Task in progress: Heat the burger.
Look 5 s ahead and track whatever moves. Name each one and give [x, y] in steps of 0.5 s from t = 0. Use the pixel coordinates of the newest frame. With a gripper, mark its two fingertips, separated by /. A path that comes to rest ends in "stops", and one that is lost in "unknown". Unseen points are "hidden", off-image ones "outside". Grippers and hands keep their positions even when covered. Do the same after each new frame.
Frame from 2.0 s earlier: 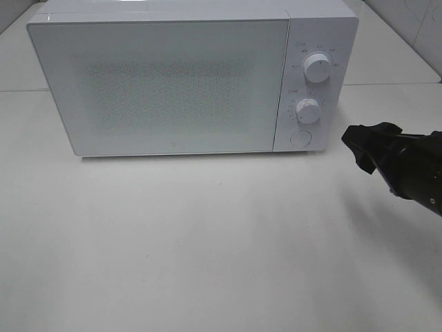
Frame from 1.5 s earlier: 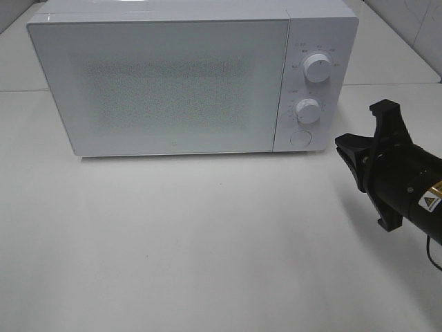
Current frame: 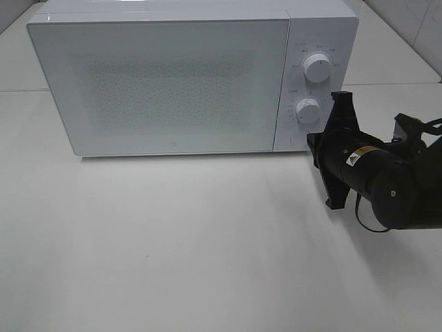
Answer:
white microwave door: [166, 89] [166, 89] [166, 89] [166, 90] [138, 128] [109, 147] [102, 150] stops
right gripper: [308, 138]/[309, 144] [300, 139]/[300, 145] [298, 137]/[299, 142] [295, 136]/[296, 141] [295, 134]/[296, 140] [297, 131]/[298, 137] [295, 148]/[298, 153] [297, 142]/[313, 167] [310, 165]/[338, 189] [340, 184]/[343, 170] [394, 215]/[343, 171]

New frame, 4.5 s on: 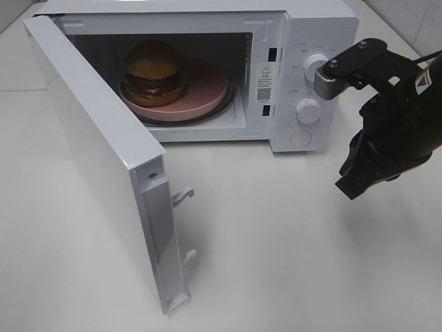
right gripper: [340, 184]/[343, 170] [394, 215]/[343, 171] [407, 212]/[359, 190] [389, 200]/[348, 193] [324, 176]/[294, 171] [269, 157]/[245, 152] [230, 147]/[209, 140] [209, 145]/[189, 138] [208, 144]/[190, 136] [209, 115]/[204, 107] [213, 117]/[210, 109]

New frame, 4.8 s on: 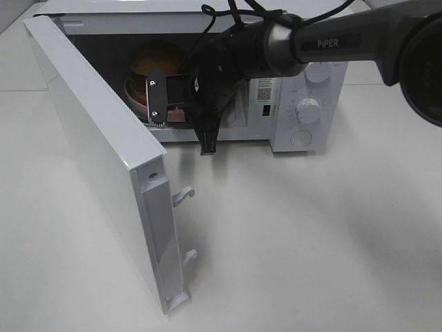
burger: [158, 73] [162, 77] [167, 81] [169, 87] [164, 79] [170, 92] [186, 102] [220, 110] [261, 113] [309, 104] [371, 101]
pink plate: [178, 90] [182, 94] [187, 98] [189, 104] [184, 97] [191, 110] [208, 122] [243, 134] [285, 142] [332, 140] [392, 139]
right gripper: [211, 116]/[208, 107] [216, 119]/[214, 111] [221, 122]/[220, 114] [227, 127]/[225, 118] [227, 118]/[227, 109] [239, 126]/[239, 118] [260, 136]/[261, 127] [298, 152]/[298, 142] [343, 165]/[343, 153] [397, 165]/[397, 153] [436, 165]/[436, 153]

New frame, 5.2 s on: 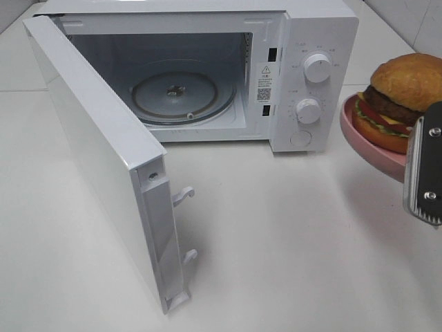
burger: [405, 104] [435, 109] hidden hidden hidden hidden hidden hidden hidden hidden hidden
pink plate: [423, 138] [441, 137] [441, 166] [441, 190] hidden [441, 239] stops
right gripper: [441, 166]/[441, 154] [441, 156]/[441, 144] [441, 194]/[441, 183] [441, 224]/[441, 213] [441, 240]/[440, 225] [437, 242]/[436, 222] [394, 226]/[375, 191] [376, 225]/[384, 193] [426, 237]/[441, 218] outside outside

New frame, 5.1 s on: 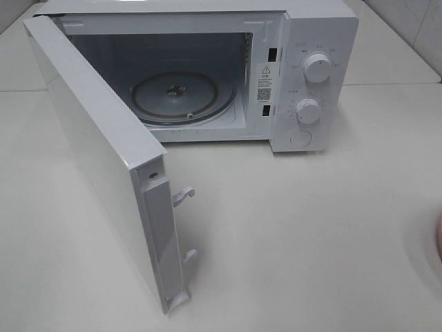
left gripper: outside outside outside outside outside outside outside outside outside [4, 108]/[2, 80] [48, 103]/[39, 73]

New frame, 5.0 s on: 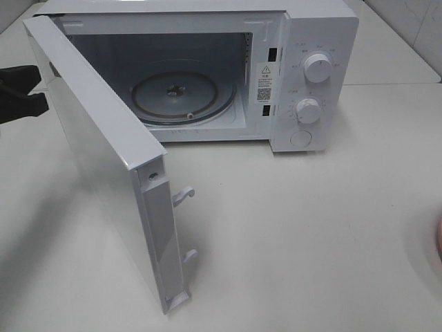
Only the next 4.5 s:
white microwave door: [102, 150] [146, 129] [166, 92] stops
left gripper: [46, 103]/[37, 73] [82, 106]/[70, 75] [119, 118]/[102, 85] [164, 103]/[146, 76] [207, 92]/[189, 68] [239, 90]/[220, 65] [260, 87]/[239, 64] [261, 109]/[244, 85] [238, 165]/[239, 131] [201, 222]/[219, 179]

